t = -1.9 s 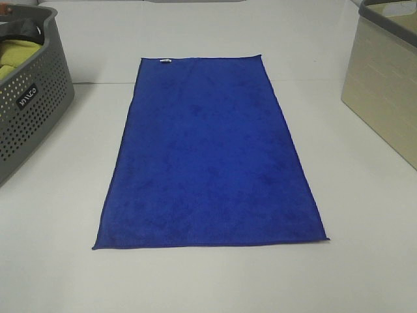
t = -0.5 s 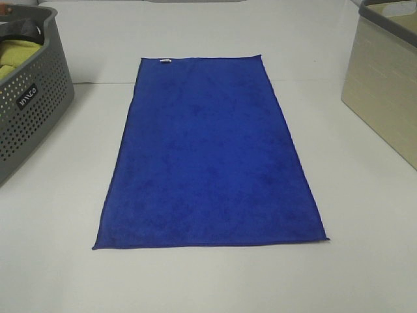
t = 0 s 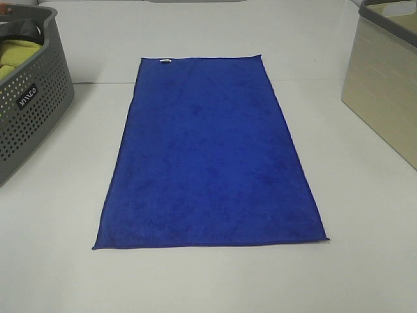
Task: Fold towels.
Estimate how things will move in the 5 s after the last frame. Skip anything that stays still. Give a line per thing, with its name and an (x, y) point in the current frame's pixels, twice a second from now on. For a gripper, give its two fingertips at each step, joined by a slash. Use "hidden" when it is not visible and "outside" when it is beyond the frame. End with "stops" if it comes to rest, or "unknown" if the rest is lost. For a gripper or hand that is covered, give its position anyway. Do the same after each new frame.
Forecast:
left gripper: outside outside outside outside outside outside outside (84, 197)/(44, 228) (98, 199)/(62, 228) (120, 201)/(88, 228) (138, 202)/(107, 228)
right gripper: outside outside outside outside outside outside (399, 185)/(416, 202) (343, 198)/(370, 213) (316, 201)/(346, 219) (309, 201)/(337, 222) (287, 209)/(315, 229)

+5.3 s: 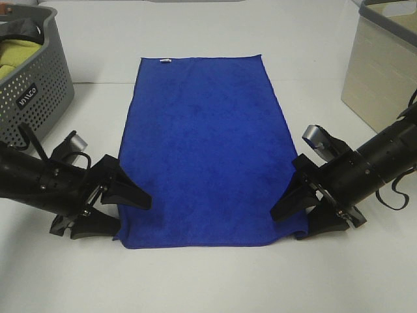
blue towel: (207, 160) (207, 160) (209, 172) (211, 192) (213, 183) (212, 148) (207, 123) (208, 115) (211, 117) (212, 123) (212, 123)
left gripper: (150, 203)/(120, 228) (134, 218)/(130, 225) (118, 233)/(115, 239) (101, 257)/(98, 263) (102, 231)/(99, 238) (117, 150)/(114, 155) (129, 71)/(126, 76) (138, 62)/(136, 67) (144, 68)/(140, 72) (152, 66)/(134, 71) (152, 67)/(120, 79)
right gripper: (273, 215)/(300, 233) (288, 227)/(292, 232) (301, 251)/(305, 256) (315, 281)/(320, 287) (316, 242)/(320, 247) (300, 148)/(303, 153) (282, 77)/(285, 81) (274, 72)/(277, 75) (272, 76)/(277, 80) (263, 76)/(283, 80) (274, 83)/(302, 90)

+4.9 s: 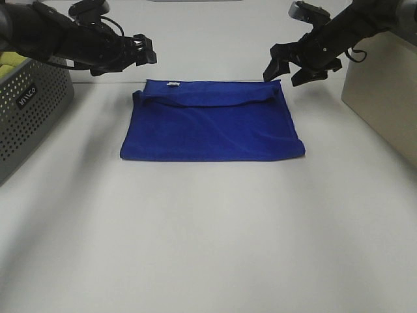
blue towel: (212, 123) (212, 123) (212, 123) (214, 132) (216, 142) (219, 154) (222, 187) (220, 176) (217, 154) stops
left gripper: (155, 58)/(123, 68) (145, 90)/(113, 108) (155, 120)/(122, 135) (151, 132)/(127, 143) (146, 144)/(133, 151) (141, 159)/(137, 162) (132, 196)/(127, 198) (142, 176)/(138, 178) (153, 133)/(148, 134) (164, 129)/(136, 136) (160, 143)/(117, 151)
right gripper: (265, 78)/(293, 82) (295, 98)/(324, 110) (291, 126)/(319, 141) (295, 143)/(314, 154) (298, 160)/(310, 166) (303, 180)/(308, 182) (319, 219)/(324, 222) (307, 181)/(311, 184) (292, 138)/(296, 140) (282, 138)/(309, 146) (283, 132)/(324, 142)

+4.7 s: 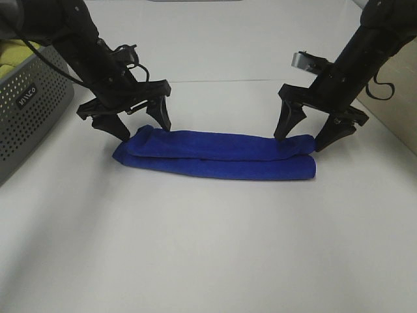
blue towel: (217, 155) (218, 155) (199, 150) (179, 144) (170, 138) (190, 137) (206, 145) (218, 150) stops
left gripper: (168, 128)/(127, 138) (156, 150)/(112, 157) (137, 137)/(106, 142) (117, 121)/(101, 123) (120, 104)/(115, 104) (182, 102)/(177, 103) (237, 121)/(220, 125) (250, 100)/(215, 110) (200, 86)/(166, 92) (188, 89)/(154, 94) (187, 89)/(154, 94)
right gripper: (278, 138)/(317, 149) (286, 129)/(328, 138) (287, 128)/(329, 138) (287, 128)/(329, 138) (287, 128)/(329, 138) (287, 128)/(329, 138) (287, 129)/(329, 138) (274, 119)/(312, 133) (219, 96)/(247, 120) (194, 113)/(215, 138) (198, 132)/(220, 153)

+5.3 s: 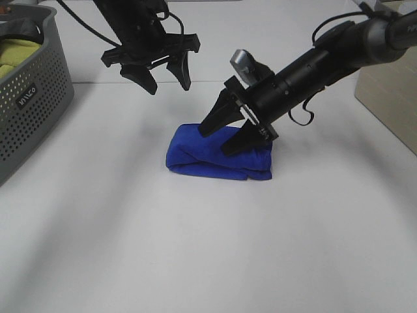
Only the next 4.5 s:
left gripper: (187, 89)/(154, 93) (170, 50)/(132, 52) (124, 63)/(76, 57) outside outside outside outside outside outside outside
right gripper: (201, 132)/(225, 151) (249, 106)/(283, 114) (323, 115)/(369, 111) outside outside outside outside outside outside outside

